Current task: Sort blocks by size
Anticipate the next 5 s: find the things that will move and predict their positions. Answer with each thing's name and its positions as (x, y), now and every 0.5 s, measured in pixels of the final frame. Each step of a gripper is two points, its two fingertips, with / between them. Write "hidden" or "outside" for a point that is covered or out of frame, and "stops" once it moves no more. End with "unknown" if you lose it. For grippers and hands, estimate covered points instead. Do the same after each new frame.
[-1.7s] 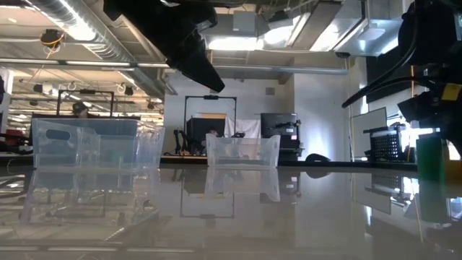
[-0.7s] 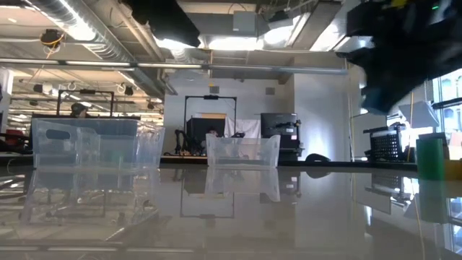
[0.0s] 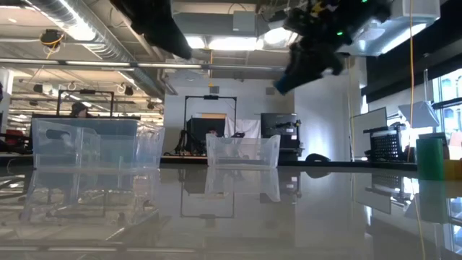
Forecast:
blue block: (284, 84) (253, 88) (235, 77) (202, 74) (161, 88) (145, 105) (148, 117) hidden hidden hidden hidden
robot's left gripper: (190, 57)/(190, 53) (198, 60)/(200, 57) (199, 64)/(203, 60) (166, 44)/(169, 39) (152, 29)/(156, 26) (152, 30)/(156, 27) (152, 30)/(156, 27) (152, 30)/(156, 27) (151, 31)/(156, 27) (153, 31)/(157, 27) (172, 35)/(175, 30)
robot's right gripper: (277, 92)/(275, 89) (244, 97)/(242, 91) (231, 81)/(230, 75) (193, 79)/(194, 73) (155, 93)/(159, 88) (139, 109)/(144, 104) (142, 120)/(148, 115) (140, 121)/(149, 113) (163, 84)/(165, 77) (236, 61)/(228, 59) (290, 43)/(276, 45)

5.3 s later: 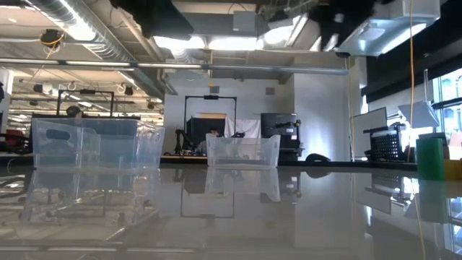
green cylinder block: (430, 159) (430, 159) (430, 159) (430, 159) (424, 159) (417, 159) stops
yellow cube block: (451, 170) (451, 170) (451, 170) (451, 170) (445, 170) (436, 169) (414, 136) (319, 91) (251, 79) (201, 81) (164, 80)
robot's left gripper: (191, 38)/(194, 33) (205, 54)/(208, 48) (207, 59)/(211, 54) (207, 59)/(211, 54) (207, 59)/(211, 54) (206, 60)/(210, 55) (206, 60)/(210, 55) (200, 66)/(204, 62) (167, 66)/(169, 62) (135, 79)/(138, 75) (131, 51)/(133, 43)
robot's right gripper: (340, 47)/(324, 50) (399, 68)/(381, 72) (441, 120)/(414, 121) (460, 153)/(430, 151) (451, 170)/(423, 165) (450, 172)/(433, 169) (423, 137)/(409, 135) (321, 95)/(314, 91) (243, 81)/(242, 77) (195, 83)/(197, 79) (157, 84)/(161, 80)

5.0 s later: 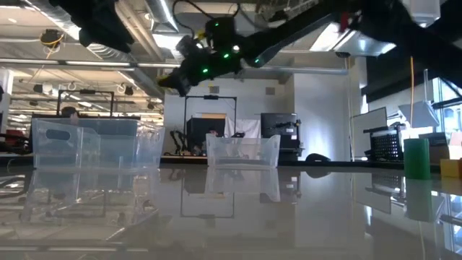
yellow cube block: (164, 80) (146, 104) (148, 110) (148, 110) hidden hidden hidden hidden hidden hidden hidden
robot's left gripper: (131, 51)/(133, 43) (131, 50)/(133, 42) (132, 53)/(135, 46) (133, 52)/(135, 45) (133, 52)/(136, 45) (133, 52)/(135, 45) (142, 48)/(144, 41) (167, 54)/(169, 48) (182, 68)/(185, 63) stops
robot's right gripper: (157, 84)/(161, 80) (141, 106)/(147, 101) (143, 113)/(149, 108) (142, 113)/(149, 108) (140, 116)/(151, 108) (153, 81)/(157, 73) (210, 47)/(206, 40) (276, 30)/(266, 26) (352, 25)/(338, 21) (437, 72)/(410, 74) outside

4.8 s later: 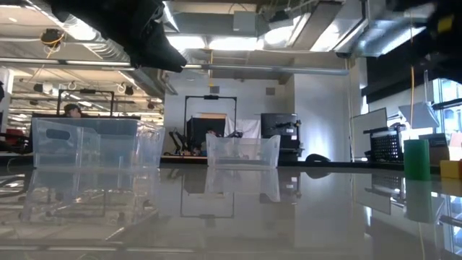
robot's right gripper: outside outside outside outside outside outside outside outside outside (451, 141)/(415, 152) (425, 146)/(380, 145)

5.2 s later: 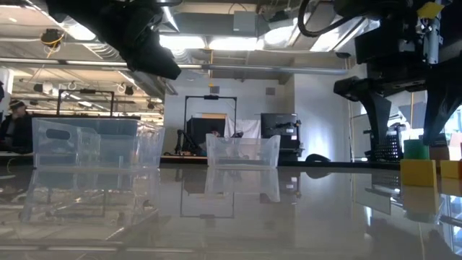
yellow cube block: (418, 173) (420, 173) (421, 173) (395, 152) (307, 115) (233, 94) (188, 93) hidden hidden hidden hidden
robot's left gripper: (177, 77)/(179, 74) (176, 79)/(178, 75) (176, 78)/(179, 75) (176, 78)/(179, 74) (165, 45)/(167, 39) (147, 12)/(148, 5) (142, 0)/outside stops
robot's right gripper: (428, 146)/(382, 145) (450, 172)/(397, 165) (446, 189)/(406, 182) (410, 165)/(386, 161) (305, 122)/(294, 117) (225, 89)/(226, 85) (182, 98)/(185, 94) (151, 102)/(157, 99) (144, 111)/(151, 108) (142, 113)/(153, 108) (139, 110)/(152, 103)

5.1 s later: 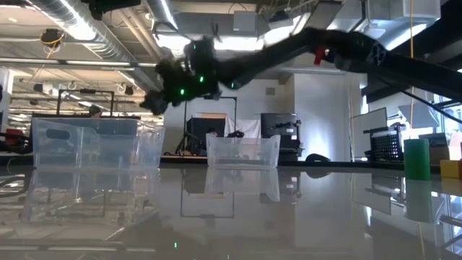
yellow cube block: (450, 169) (450, 169) (450, 169) (450, 169) (450, 169) (450, 169) (450, 169) (450, 169) (450, 169) (439, 169) (398, 167)
robot's left gripper: (142, 1)/outside (149, 3)/outside (170, 34)/(171, 25) (186, 69)/(189, 63) (201, 86)/(205, 80) (207, 93)/(210, 89) (209, 90)/(212, 87) (208, 91)/(212, 87) (207, 94)/(210, 91) (206, 96)/(209, 94) (205, 98)/(208, 96)
robot's right gripper: (138, 104)/(149, 97) (156, 64)/(160, 58) (216, 42)/(209, 37) (289, 37)/(272, 34) (408, 57)/(377, 57) outside/(435, 96) (454, 124)/(431, 119) (445, 137)/(434, 132) (451, 153)/(450, 153) (459, 159)/(458, 159) (366, 157)/(366, 157)

